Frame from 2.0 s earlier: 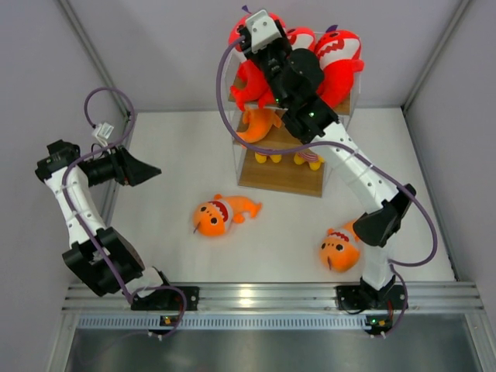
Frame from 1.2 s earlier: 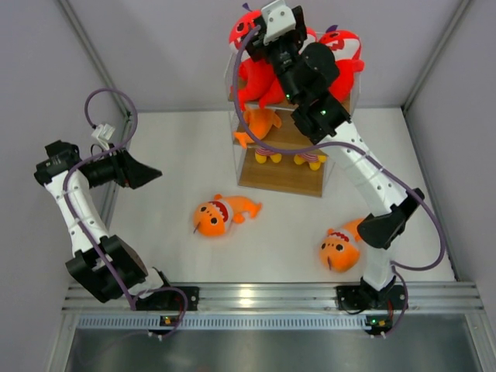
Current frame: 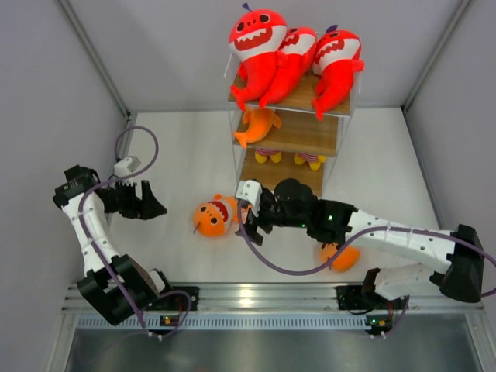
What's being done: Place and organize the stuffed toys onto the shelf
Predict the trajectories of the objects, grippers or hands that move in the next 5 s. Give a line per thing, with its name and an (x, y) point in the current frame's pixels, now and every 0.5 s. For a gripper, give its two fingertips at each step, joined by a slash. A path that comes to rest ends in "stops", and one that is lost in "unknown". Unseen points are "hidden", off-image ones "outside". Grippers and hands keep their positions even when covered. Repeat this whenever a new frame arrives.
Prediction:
orange shark plush: (223, 215) (223, 215) (222, 215) (218, 219) (217, 223) (216, 227) (236, 212) (262, 190) (284, 169) (289, 148) (290, 138)
robot's left gripper: (150, 207)/(166, 210) (144, 207)/(162, 210) (144, 207)/(163, 211) (145, 206)/(164, 210) (145, 206)/(164, 210) (145, 206)/(164, 210) (146, 206)/(164, 210) (159, 197)/(176, 204) (164, 188)/(182, 196) stops
robot's right gripper: (235, 231)/(243, 203) (238, 214)/(250, 194) (240, 212)/(254, 196) (243, 224)/(247, 219) (242, 254)/(249, 232) (218, 232)/(224, 212) (230, 223)/(230, 222) (260, 191)/(261, 191) (295, 169)/(296, 169) (301, 140)/(303, 140) (290, 131)/(303, 132)

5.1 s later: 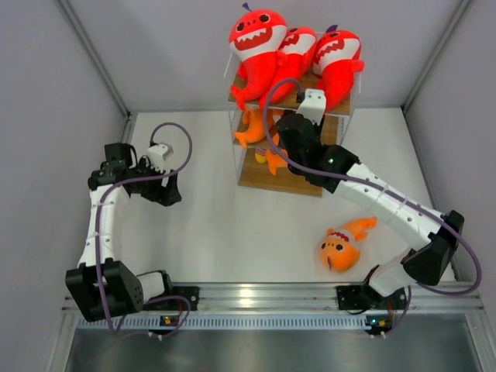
orange shark plush: (290, 137) (291, 139) (291, 139) (292, 138) (292, 137) (292, 137) (293, 136) (295, 130) (294, 127) (290, 124) (294, 124)
robot's right gripper: (289, 128)/(305, 130) (277, 130)/(308, 131) (285, 139)/(318, 135) (281, 203)/(291, 174) (272, 185)/(267, 168) (279, 170)/(276, 160) (278, 158)/(278, 157) (283, 140)/(282, 140) (279, 142)/(279, 141) (276, 137)/(275, 136) (282, 142)/(273, 128)

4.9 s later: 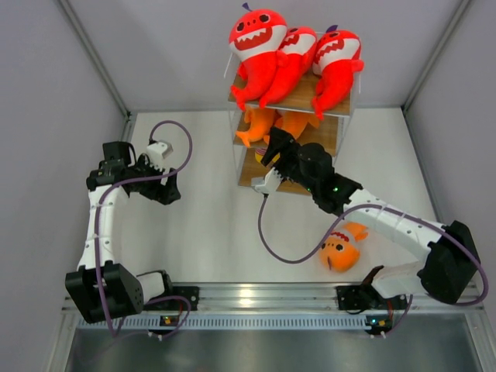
orange shark plush: (344, 244) (344, 244) (344, 244) (344, 244) (346, 245) (344, 246) (246, 258) (209, 212) (193, 200) (186, 193) (183, 176)
robot's left gripper: (162, 187)/(180, 196) (162, 186)/(180, 195) (161, 186)/(180, 195) (162, 186)/(180, 195) (164, 188)/(182, 197) (165, 188)/(183, 197) (168, 187)/(186, 197) (177, 177)/(193, 197) (185, 180)/(197, 202) (194, 192)/(194, 192) (186, 171)/(186, 171)
robot's right gripper: (280, 140)/(272, 129) (282, 153)/(273, 134) (271, 176)/(263, 154) (249, 234)/(259, 202) (310, 250)/(339, 242) (333, 249)/(334, 249) (257, 263)/(257, 263) (227, 209)/(227, 208) (207, 192)/(206, 192) (202, 190)/(201, 190) (220, 190)/(212, 180)

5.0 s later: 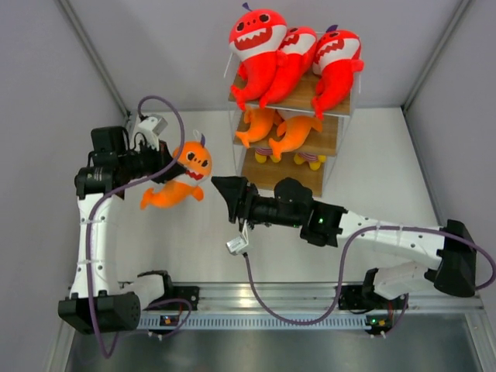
orange shark plush: (183, 174) (183, 160) (184, 154) (191, 158) (224, 180) (254, 197) (286, 172) (305, 161) (313, 153) (319, 148) (316, 144)
robot's left gripper: (185, 168)/(185, 168) (181, 148)/(182, 148) (183, 146)/(183, 146) (183, 146)/(183, 146) (173, 153)/(192, 156) (173, 156)/(192, 160) (175, 156)/(193, 162) (176, 157)/(194, 163) (177, 157)/(195, 163) stops
robot's right gripper: (219, 191)/(211, 181) (175, 208)/(165, 206) (165, 188)/(156, 185) (170, 176)/(167, 175) (208, 195)/(207, 195) (248, 216)/(247, 216) (276, 192)/(274, 191) (289, 182)/(288, 181) (295, 171)/(294, 171) (299, 169)/(298, 168) (299, 163)/(297, 162)

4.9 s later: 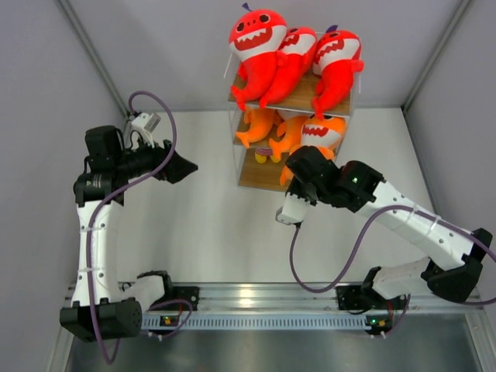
orange shark plush: (317, 145) (310, 139) (313, 136) (321, 133) (329, 130) stops
robot's left gripper: (180, 157)/(197, 165) (181, 157)/(197, 165) (173, 141)/(191, 149) (165, 148)/(185, 156) (161, 148)/(182, 157) (161, 148)/(181, 157) (161, 148)/(181, 157) (161, 148)/(181, 157) (161, 148)/(181, 158) (161, 149)/(181, 159) (160, 155)/(180, 165)
robot's right gripper: (300, 163)/(299, 163) (287, 158)/(286, 158) (289, 140)/(288, 139) (311, 156)/(310, 155) (328, 151)/(327, 151) (332, 145)/(331, 143) (331, 150)/(319, 136) (336, 159)/(315, 137) (331, 159)/(311, 137) (320, 172)/(300, 150) (291, 169)/(275, 150)

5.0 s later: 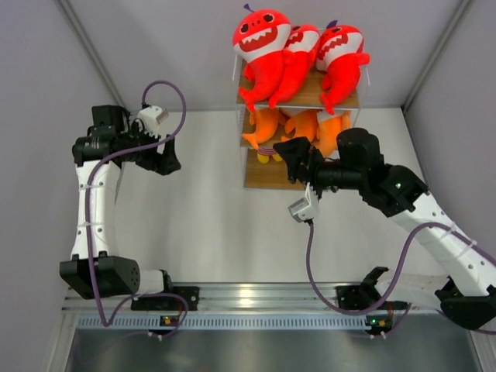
robot's left gripper: (160, 157)/(180, 166) (165, 165)/(184, 173) (169, 168)/(186, 179) (172, 169)/(188, 180) (173, 170)/(189, 180) (173, 171)/(189, 181) (173, 172)/(189, 182) (173, 172)/(189, 182) (173, 172)/(189, 182) (173, 172)/(189, 182) (173, 178)/(189, 188)
robot's right gripper: (288, 168)/(273, 148) (277, 122)/(305, 83) (337, 125)/(353, 127) (326, 138)/(344, 145) (329, 137)/(330, 137) (318, 135)/(319, 135) (333, 134)/(333, 134) (332, 128)/(335, 129) (334, 123)/(338, 124) (325, 119)/(345, 123) (330, 133)/(364, 139)

